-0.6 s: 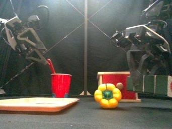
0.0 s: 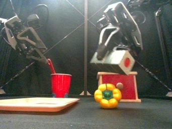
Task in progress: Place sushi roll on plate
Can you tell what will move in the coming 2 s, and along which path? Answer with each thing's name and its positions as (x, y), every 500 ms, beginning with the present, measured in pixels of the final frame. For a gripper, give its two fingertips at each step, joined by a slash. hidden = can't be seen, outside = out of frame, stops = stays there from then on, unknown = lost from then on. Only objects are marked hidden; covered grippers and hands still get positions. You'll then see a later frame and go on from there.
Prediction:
toy sushi roll: (113, 61) (90, 65) (68, 68) (58, 79) (52, 93)
right gripper: (99, 60)/(114, 61) (78, 63)/(94, 68) (57, 67)/(73, 74) (54, 69)/(70, 79) (56, 71)/(71, 85)

